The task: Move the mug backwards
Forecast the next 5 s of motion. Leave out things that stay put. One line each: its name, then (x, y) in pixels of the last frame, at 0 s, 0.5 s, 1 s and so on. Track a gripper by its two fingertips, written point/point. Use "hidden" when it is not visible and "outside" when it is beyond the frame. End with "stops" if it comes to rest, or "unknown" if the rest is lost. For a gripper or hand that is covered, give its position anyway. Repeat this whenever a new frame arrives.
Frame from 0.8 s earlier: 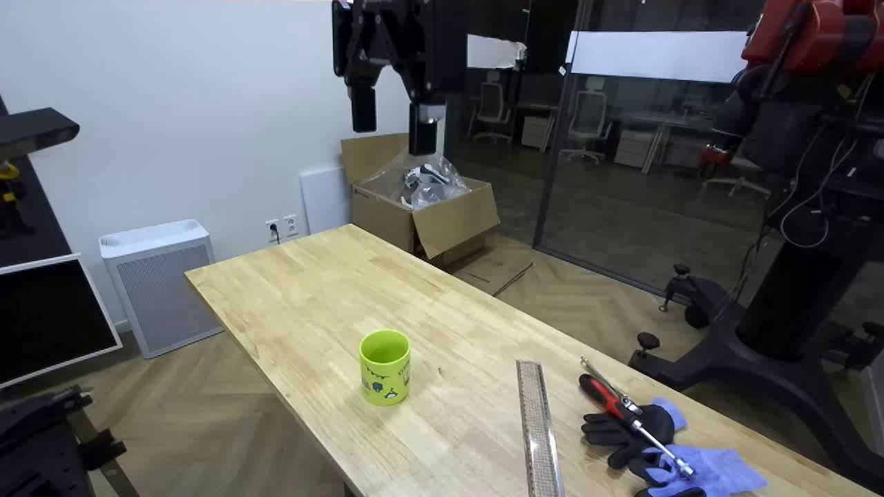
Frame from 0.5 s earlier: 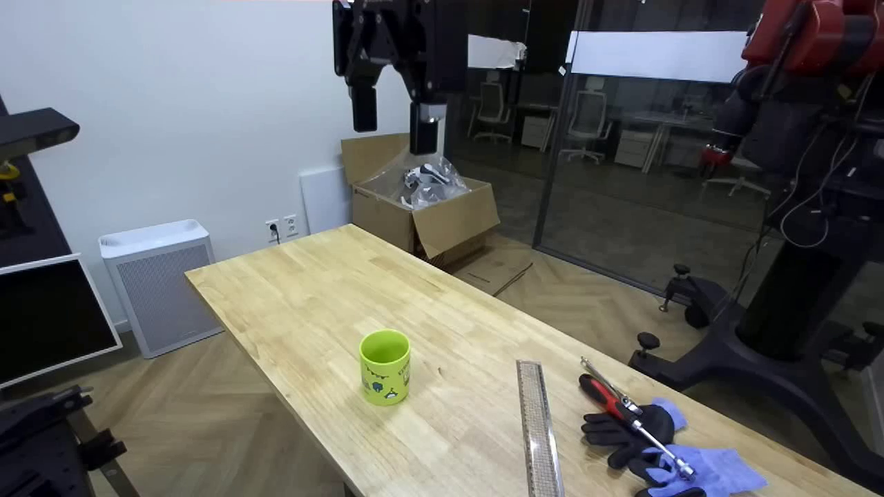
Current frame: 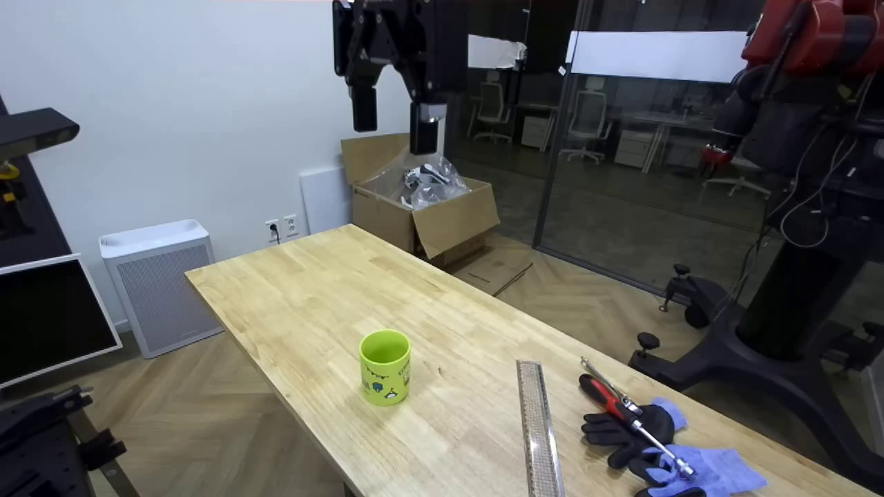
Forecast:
gripper: (425, 153)/(371, 132) (427, 154)/(373, 133) (481, 214)/(430, 187) (446, 278)/(407, 244) (439, 285)/(400, 254) (418, 289)/(381, 272) (371, 310)/(343, 290) (366, 320)/(335, 300) (378, 337)/(335, 321) (393, 354)/(347, 340) (386, 358)/(356, 348)

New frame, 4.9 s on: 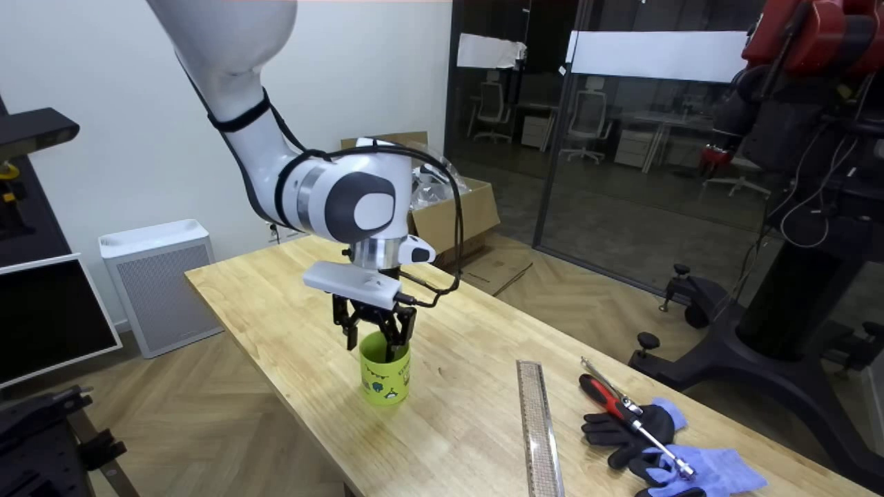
lime green printed mug: (385, 367) (385, 369) (387, 371) (401, 379) (441, 373) (469, 350) (482, 336) (473, 335) (464, 333) stops
gripper: (388, 359)/(353, 347) (374, 354)/(362, 349) (369, 352)/(365, 350) (386, 358)/(383, 355) (425, 351)/(421, 348) (467, 322)/(463, 320) (466, 321)/(462, 319) (461, 318)/(458, 316) (448, 316)/(445, 314) (458, 311)/(439, 299) (455, 291)/(424, 273)

